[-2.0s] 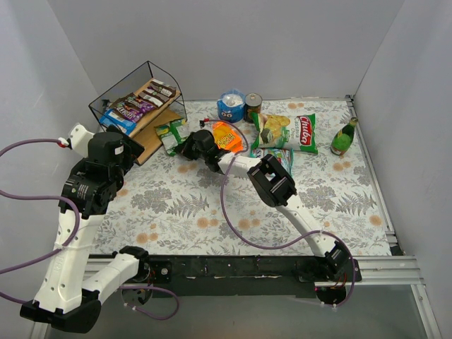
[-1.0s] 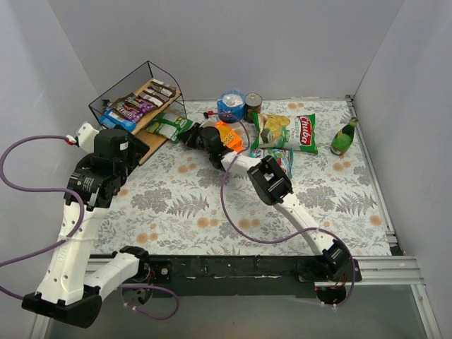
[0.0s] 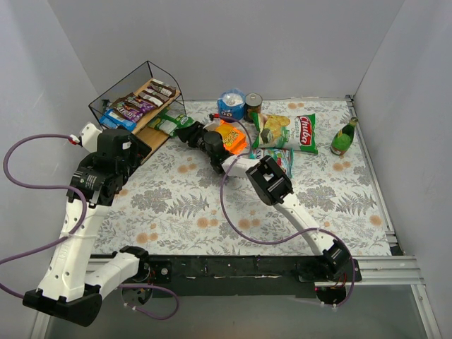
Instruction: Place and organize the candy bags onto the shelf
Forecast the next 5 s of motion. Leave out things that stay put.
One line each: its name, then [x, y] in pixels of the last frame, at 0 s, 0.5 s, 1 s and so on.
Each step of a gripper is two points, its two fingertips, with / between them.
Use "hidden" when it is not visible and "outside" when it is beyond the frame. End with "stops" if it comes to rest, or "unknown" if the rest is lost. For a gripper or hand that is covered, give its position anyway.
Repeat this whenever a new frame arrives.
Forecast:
teal candy bag: [270, 162] [270, 162] [270, 162] [270, 162] [270, 162] [259, 165] [238, 169] [218, 169] [183, 136] [168, 128] [160, 129]
robot's left gripper: [124, 168]/[143, 146] [121, 168]/[143, 146] [133, 156]/[157, 138] [158, 157]/[180, 144] [160, 155]/[181, 142] [159, 156]/[181, 143] [156, 159]/[178, 145] [156, 160]/[177, 145] [149, 160]/[170, 142] [141, 156]/[163, 137] [141, 159]/[163, 140]
robot's right gripper: [178, 130]/[184, 133] [179, 136]/[191, 140] [217, 129]/[237, 133] [289, 159]/[303, 166] [286, 168]/[296, 174] [285, 165]/[287, 166] [264, 172]/[264, 172] [231, 166]/[231, 166] [196, 133]/[196, 133] [176, 129]/[176, 129] [169, 133]/[169, 133]

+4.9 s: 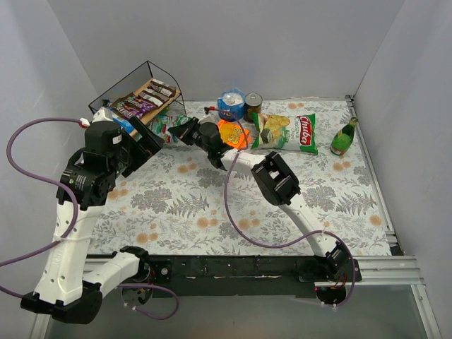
teal candy bag: [161, 129] [156, 132] [153, 134] stops
robot's left gripper: [141, 158]/[163, 139] [139, 160]/[162, 142] [138, 163]/[160, 144] [137, 165]/[160, 146] [143, 163]/[164, 144] [160, 151]/[169, 128] [163, 149]/[183, 145] [158, 133]/[173, 138] [164, 141]/[174, 147] [166, 142]/[170, 145] [162, 147]/[162, 147]
robot's right gripper: [170, 130]/[170, 130] [164, 139]/[164, 139] [165, 139]/[165, 139] [162, 142]/[166, 146] [172, 143]/[183, 147] [234, 129]/[244, 134] [259, 143]/[269, 147] [260, 153]/[269, 157] [263, 153]/[271, 156] stops

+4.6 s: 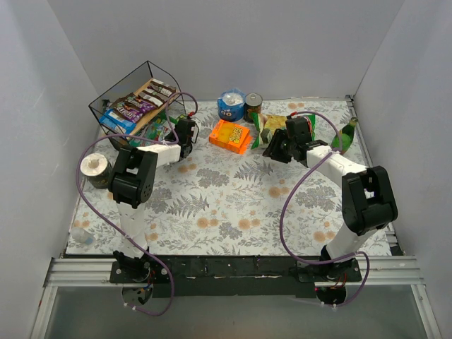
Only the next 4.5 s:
teal candy bag: [150, 133] [149, 134] [148, 134] [147, 135] [147, 137] stops
robot's left gripper: [166, 142]/[168, 144] [160, 146]/[161, 146] [153, 145]/[154, 145] [151, 146]/[152, 146] [153, 153]/[154, 154] [150, 148]/[153, 150] [150, 140]/[165, 146] [178, 137]/[204, 138] [178, 133]/[204, 130] [175, 132]/[201, 128]
robot's right gripper: [264, 154]/[271, 157] [264, 155]/[270, 158] [264, 156]/[270, 158] [263, 157]/[269, 159] [262, 158]/[268, 161] [262, 158]/[267, 161] [257, 156]/[274, 165] [270, 150]/[288, 160] [296, 143]/[315, 155] [300, 151]/[319, 164]

